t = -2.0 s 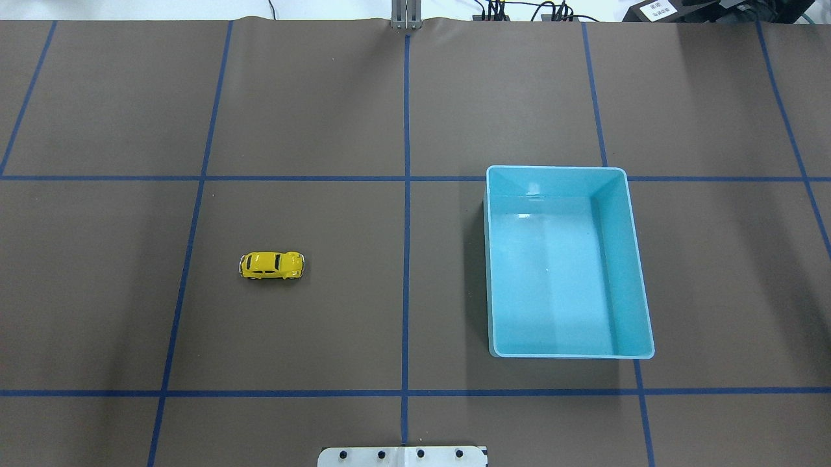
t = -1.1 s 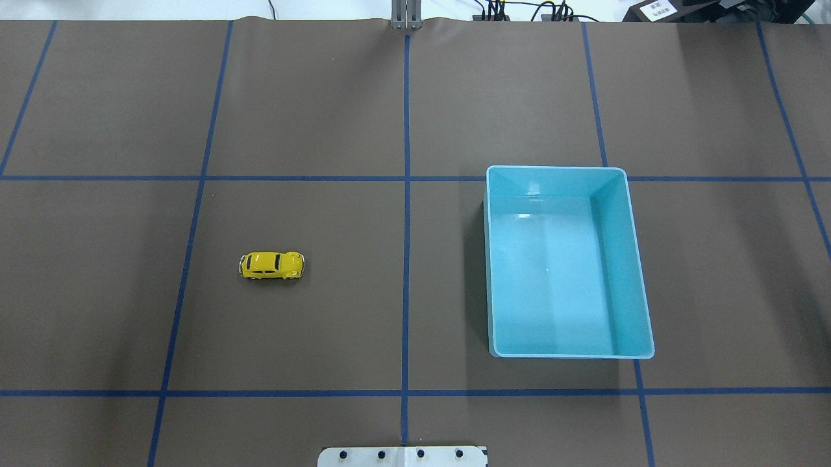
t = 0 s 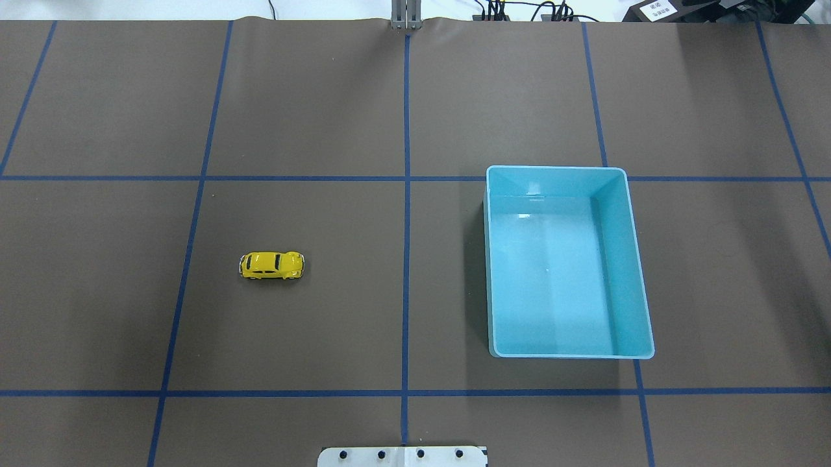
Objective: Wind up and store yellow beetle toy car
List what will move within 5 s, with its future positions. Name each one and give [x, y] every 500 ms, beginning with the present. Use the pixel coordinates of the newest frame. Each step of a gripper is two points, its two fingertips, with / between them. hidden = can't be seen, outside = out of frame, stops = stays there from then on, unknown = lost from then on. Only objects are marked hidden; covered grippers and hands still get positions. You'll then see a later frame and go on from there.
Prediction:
robot's left gripper: outside outside/[28, 218] [108, 200]/[142, 231] [177, 196]/[202, 240] [248, 206]/[251, 255] [282, 210]/[273, 257] [297, 244]/[291, 291] [296, 251]/[289, 298] [297, 252]/[290, 294] [297, 248]/[291, 287] [293, 248]/[288, 283]

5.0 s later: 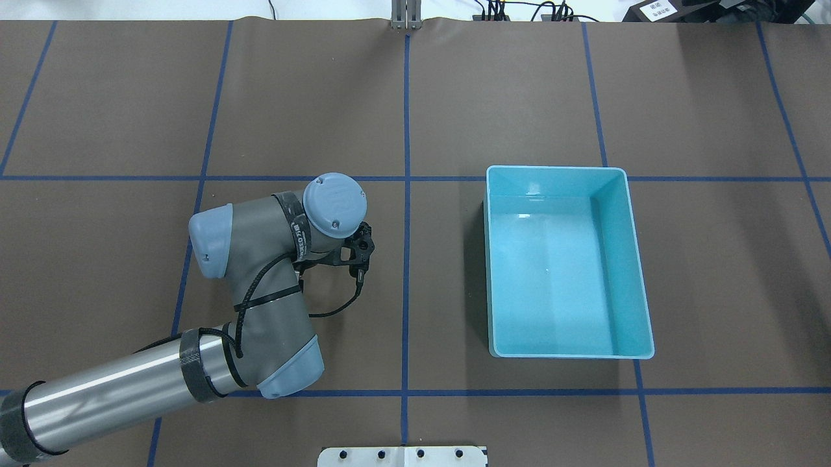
yellow beetle toy car: hidden hidden [266, 236] [266, 222] [255, 231] [241, 244] [230, 247] [215, 252] [204, 255] [197, 259] [188, 265]
robot's left gripper: [294, 248]/[288, 283] [289, 251]/[286, 276] [279, 216]/[277, 242] [280, 202]/[279, 228] [270, 220]/[267, 246] [255, 233]/[251, 258] [248, 234]/[244, 260] [234, 240]/[230, 265] [226, 243]/[221, 268] [221, 245]/[215, 270] [209, 251]/[202, 276]

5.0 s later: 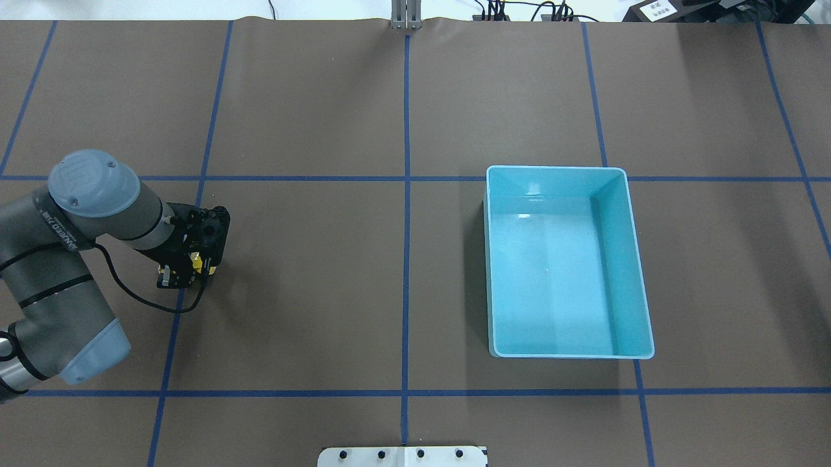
yellow beetle toy car: [188, 265] [176, 266] [163, 266] [149, 267] [141, 268] [129, 269] [119, 270] [110, 267] [143, 272] [196, 280] [313, 303]
robot's left gripper: [209, 251]/[203, 276] [197, 253]/[190, 278] [183, 253]/[175, 278] [170, 255]/[161, 280] [161, 256]/[152, 281] [151, 257]/[141, 281] [140, 260]/[131, 284] [133, 257]/[123, 282] [125, 257]/[116, 282] [121, 242]/[103, 287] [119, 241]/[102, 286]

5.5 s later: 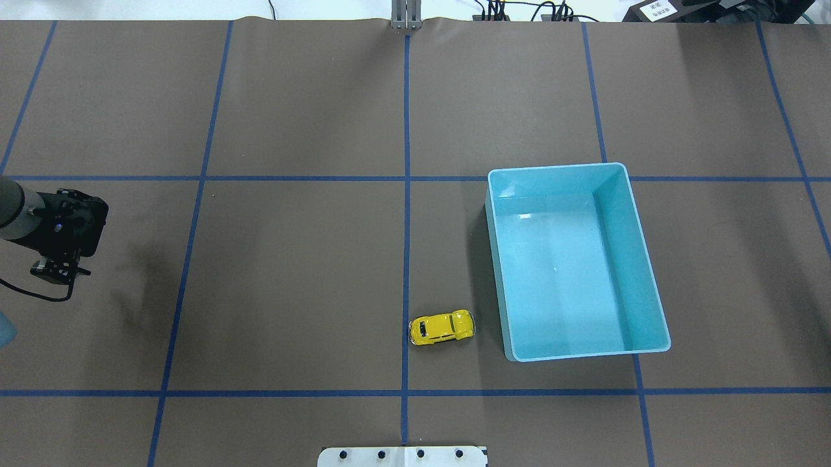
robot's left gripper: [106, 227]/[91, 273] [63, 188]/[61, 235] [15, 164]/[43, 202] outside outside outside outside outside outside stops
robot's right gripper: outside outside [830, 139]/outside [768, 153]/[824, 136] [635, 186]/[683, 154] [551, 287]/[575, 228] [519, 335]/[515, 270] [472, 345]/[462, 287] [455, 350]/[445, 295] [453, 350]/[444, 297] [447, 346]/[440, 294]

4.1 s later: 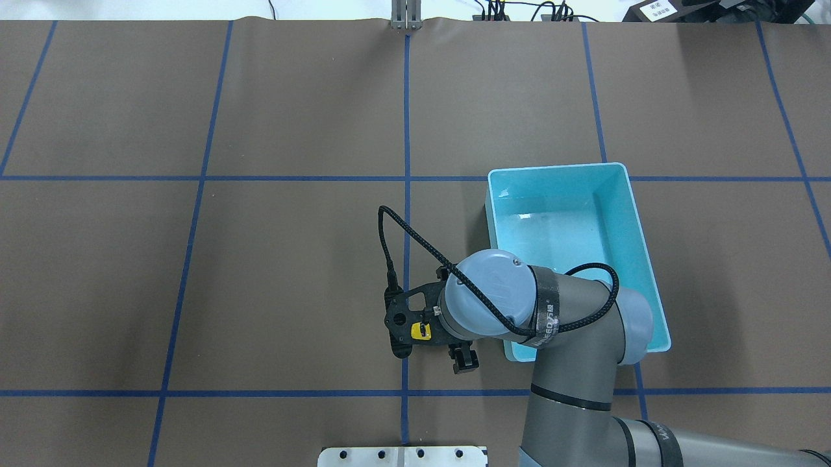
yellow beetle toy car: [441, 327] [441, 327] [441, 327] [441, 327] [438, 326] [442, 291] [457, 215] [500, 208] [552, 225] [552, 255] [549, 268]
robot's right gripper: [453, 350]/[443, 296] [453, 349]/[444, 297] [446, 346]/[439, 294] [442, 350]/[438, 301] [440, 342]/[437, 312] [408, 329]/[405, 304] [432, 234]/[430, 205] [545, 210]/[540, 182] [573, 233]/[569, 208] [553, 268]/[548, 245] [555, 277]/[549, 254]

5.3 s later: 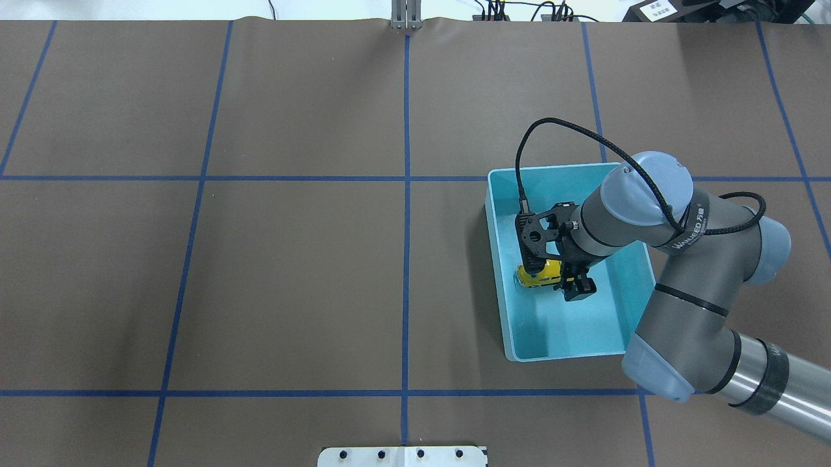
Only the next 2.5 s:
robot's right gripper: [557, 284]/[548, 245] [557, 253]/[556, 199] [627, 158]/[665, 117] [798, 112]/outside outside outside

